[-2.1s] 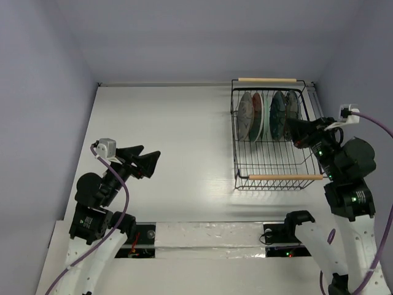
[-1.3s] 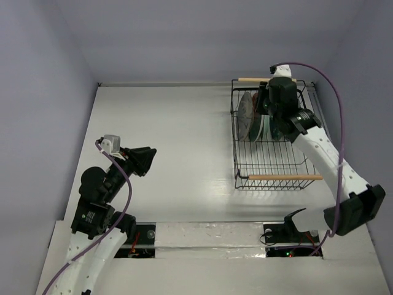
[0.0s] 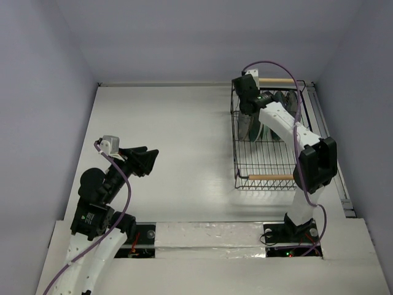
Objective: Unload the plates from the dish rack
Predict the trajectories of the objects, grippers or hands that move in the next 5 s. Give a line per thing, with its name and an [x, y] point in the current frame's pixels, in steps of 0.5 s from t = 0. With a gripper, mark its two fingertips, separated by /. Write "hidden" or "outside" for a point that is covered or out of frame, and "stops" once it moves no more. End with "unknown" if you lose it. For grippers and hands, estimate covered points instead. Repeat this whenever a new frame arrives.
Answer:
grey reindeer plate: [245, 116] [242, 100] [216, 103] [168, 134] [169, 139] [171, 143] stops
right gripper: [244, 111]/[248, 111] [242, 103]/[247, 103] [221, 106]/[225, 107] [177, 128]/[180, 130] [182, 136]/[185, 139] [184, 143]/[188, 146] [196, 136]/[206, 138] [248, 114]/[260, 117] [269, 116]/[281, 117] [274, 112]/[282, 112] [278, 109]/[283, 109]

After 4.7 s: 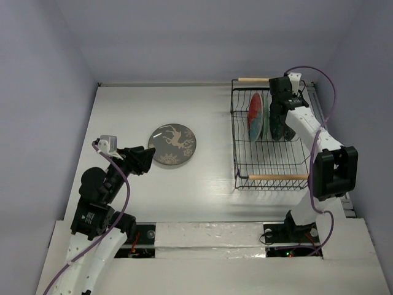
dark teal plate: [278, 116] [282, 113] [278, 95] [197, 110] [168, 133] [168, 136] [171, 141] stops
right gripper: [276, 111]/[281, 111] [280, 108]/[285, 108] [284, 103]/[288, 104] [212, 111]/[215, 114] [183, 130]/[187, 133] [182, 135]/[186, 138] [180, 142]/[193, 146] [184, 150]/[195, 152] [233, 122]/[244, 124] [248, 127]/[258, 129] [258, 133]/[268, 135]

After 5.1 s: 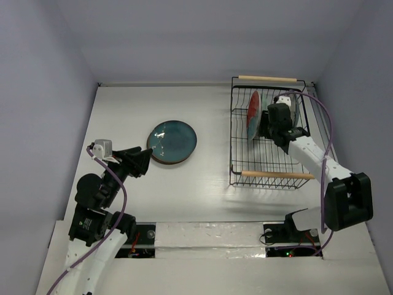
mint green flower plate: [263, 114] [262, 114] [263, 114] [264, 113] [266, 112] [267, 112] [268, 114] [284, 98] [206, 104] [176, 127] [170, 135]
right gripper: [258, 135]/[268, 136] [259, 136]/[268, 138] [258, 135]/[268, 138] [257, 132]/[267, 134] [264, 124]/[272, 127] [265, 119]/[273, 121] [271, 119]/[275, 120] [285, 114]/[289, 116] [219, 108]/[223, 112] [191, 126]/[195, 129] [184, 134]/[189, 137]

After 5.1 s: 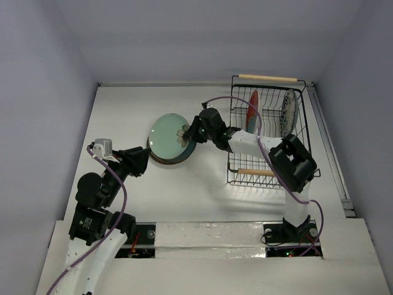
red plate with teal flower: [254, 114] [254, 114] [254, 114] [254, 114] [254, 114] [254, 115] [253, 118] [214, 119] [176, 128] [168, 137] [166, 138]
right gripper: [184, 135]/[188, 138] [179, 138]/[193, 144] [176, 153]/[189, 152] [212, 132]/[224, 132] [244, 110]/[257, 111] [250, 111]/[258, 111] [251, 111]/[256, 111] [221, 111]/[225, 113] [189, 119]/[193, 122] [181, 129]/[186, 132] [178, 129]/[182, 132]

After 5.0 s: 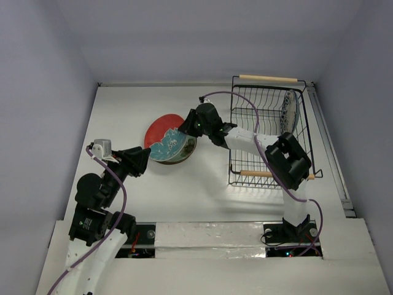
red plate with teal flower: [166, 138] [171, 140] stops
white plate with blue floral rim: [290, 114] [290, 114] [290, 114] [290, 114] [290, 114] [289, 114] [291, 111] [286, 103] [236, 110] [185, 124] [170, 135]
right gripper: [178, 129]/[182, 132] [182, 134]/[193, 138] [191, 129]/[202, 131] [279, 116]/[291, 119] [282, 116]/[295, 117] [284, 113]/[290, 113] [286, 111]/[291, 111] [285, 111]/[289, 112] [245, 117]/[249, 119] [198, 124]/[203, 127] [184, 132]/[190, 135]

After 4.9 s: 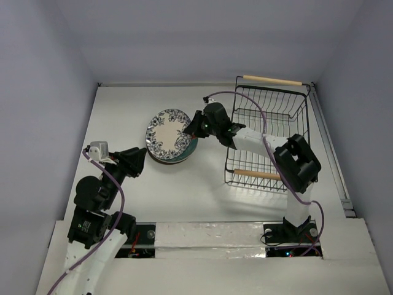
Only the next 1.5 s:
left gripper: [147, 149]/[138, 147] [146, 148]/[138, 147] [148, 147]/[134, 147] [139, 140]/[118, 138]
right gripper: [184, 131]/[188, 134] [185, 135]/[197, 139] [187, 146]/[200, 145] [257, 117]/[276, 117]

